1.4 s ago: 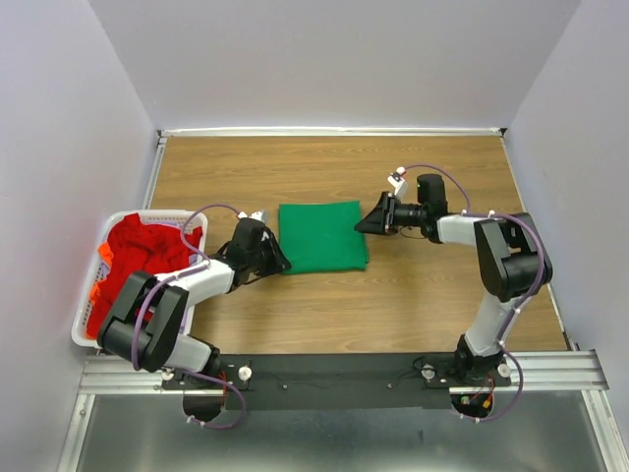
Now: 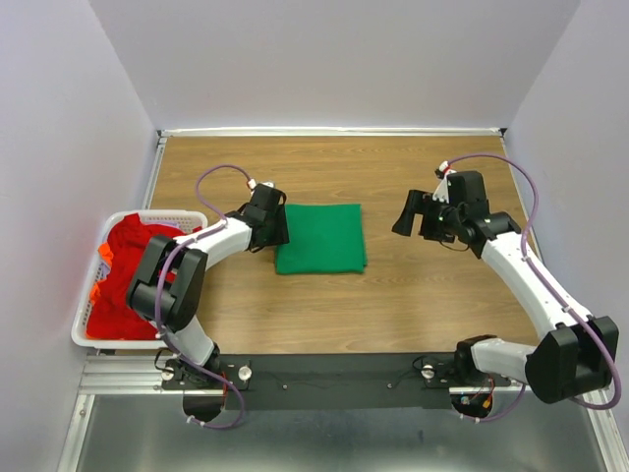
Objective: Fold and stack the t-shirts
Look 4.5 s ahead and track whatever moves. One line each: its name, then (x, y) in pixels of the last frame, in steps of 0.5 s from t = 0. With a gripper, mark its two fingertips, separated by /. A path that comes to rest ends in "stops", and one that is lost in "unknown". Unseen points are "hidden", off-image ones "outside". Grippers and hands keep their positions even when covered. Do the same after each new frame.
folded green t-shirt: (321, 238) (321, 237) (299, 220) (256, 199) (215, 183) (189, 174) stops
robot's left gripper: (267, 241)/(284, 239) (284, 238)/(287, 238) (268, 213)/(268, 213) (207, 175)/(207, 175) (163, 168)/(163, 168) (149, 166)/(149, 166) (137, 165)/(160, 162) (176, 116)/(207, 108) (154, 174)/(191, 158) (149, 208)/(182, 190)
robot's right gripper: (395, 229)/(422, 233) (404, 228)/(432, 230) (407, 225)/(437, 228) (412, 203)/(443, 207) (409, 190)/(440, 194) (407, 189)/(439, 192) (410, 188)/(442, 191) (448, 178)/(484, 187) (500, 203)/(540, 217) (516, 221)/(557, 235)

